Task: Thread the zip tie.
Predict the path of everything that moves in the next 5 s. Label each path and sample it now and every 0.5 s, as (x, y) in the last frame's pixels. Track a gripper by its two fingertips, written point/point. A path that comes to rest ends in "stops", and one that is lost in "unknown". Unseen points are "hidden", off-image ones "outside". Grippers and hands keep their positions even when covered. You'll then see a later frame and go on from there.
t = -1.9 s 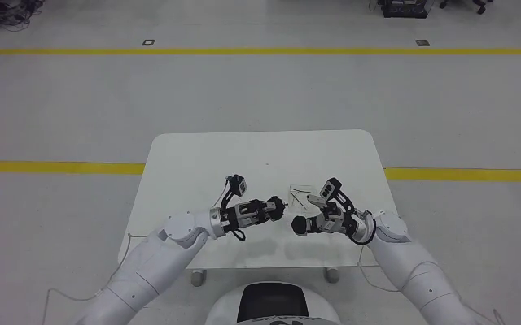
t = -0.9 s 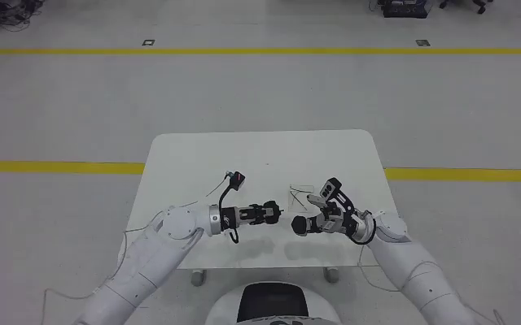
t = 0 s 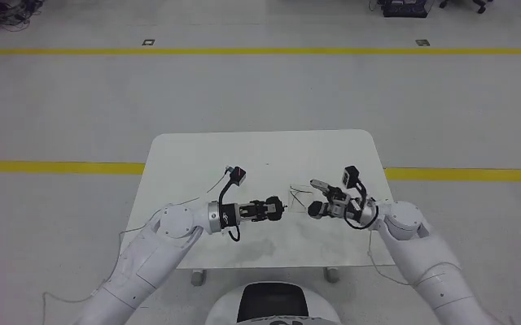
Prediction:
robot's right gripper: (311, 180)/(308, 209) (304, 177)/(311, 207) (296, 167)/(319, 188) (290, 173)/(318, 189) (285, 189)/(321, 188) (285, 196)/(321, 188) (284, 204)/(318, 189) (284, 204)/(316, 188) (292, 200)/(305, 193) (294, 199)/(301, 195) (297, 200)/(298, 200)

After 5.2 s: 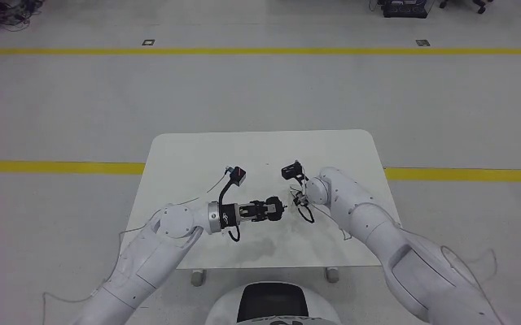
black zip tie: (298, 201) (298, 201) (298, 200) (298, 197) (299, 195) (301, 195) (303, 195) (304, 195) (306, 196) (308, 197) (310, 199)
black zip tie: (296, 196) (296, 196) (296, 196) (295, 195) (295, 195) (296, 197) (299, 198) (302, 197) (303, 198) (304, 198) (307, 198)
robot's right gripper: (297, 201)/(298, 200) (296, 202)/(299, 201) (297, 202)/(298, 202) (297, 199)/(297, 199) (296, 196)/(297, 196) (300, 198)/(300, 198) (302, 197)/(303, 197) (304, 195)/(304, 195) (305, 198)/(305, 198) (306, 197)/(307, 197) (313, 194)/(314, 194)

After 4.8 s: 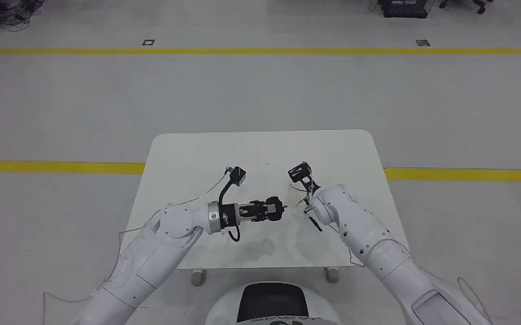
robot's right gripper: (311, 194)/(311, 194) (316, 196)/(317, 195) (317, 197)/(318, 197) (318, 197)/(319, 197) (319, 194)/(319, 194) (320, 196)/(320, 195) (319, 196)/(320, 196) (316, 197)/(323, 194) (313, 198)/(333, 194) (306, 201)/(344, 194) (309, 202)/(347, 202)

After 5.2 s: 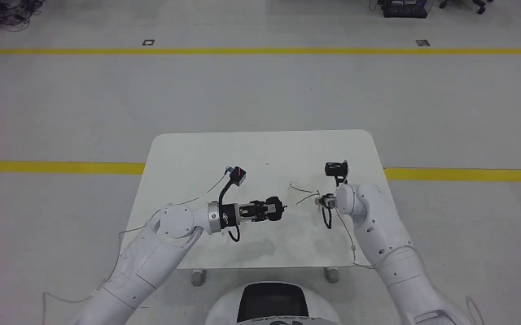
black zip tie: (318, 202) (318, 202) (318, 202) (318, 202) (318, 202) (318, 202) (318, 202) (320, 201) (327, 195) (331, 189) (323, 185)
robot's right gripper: (313, 201)/(352, 202) (313, 201)/(347, 203) (316, 201)/(334, 201) (314, 201)/(327, 201) (315, 201)/(322, 201) (317, 202)/(320, 202) (317, 202)/(320, 202) (318, 201)/(318, 201) (329, 197)/(329, 197) (328, 188)/(328, 188) (323, 185)/(324, 185)

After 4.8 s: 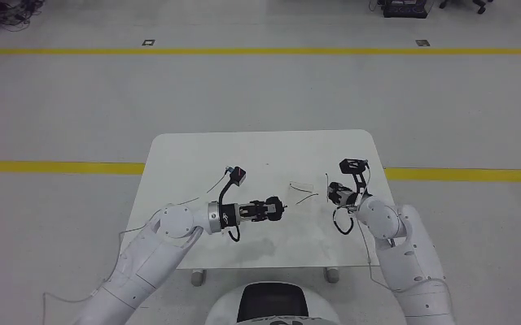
black zip tie: (327, 188) (316, 181) (310, 178) (305, 176) (298, 174) (297, 180) (305, 189) (304, 191) (304, 193) (302, 194) (300, 196)
robot's right gripper: (326, 189)/(326, 189) (314, 182)/(314, 182) (306, 180)/(306, 180) (303, 174)/(303, 174) (296, 175)/(296, 175) (295, 182)/(295, 181) (303, 190)/(303, 190) (302, 191)/(302, 191) (301, 195)/(301, 194) (300, 195)/(300, 195) (297, 197)/(298, 197)

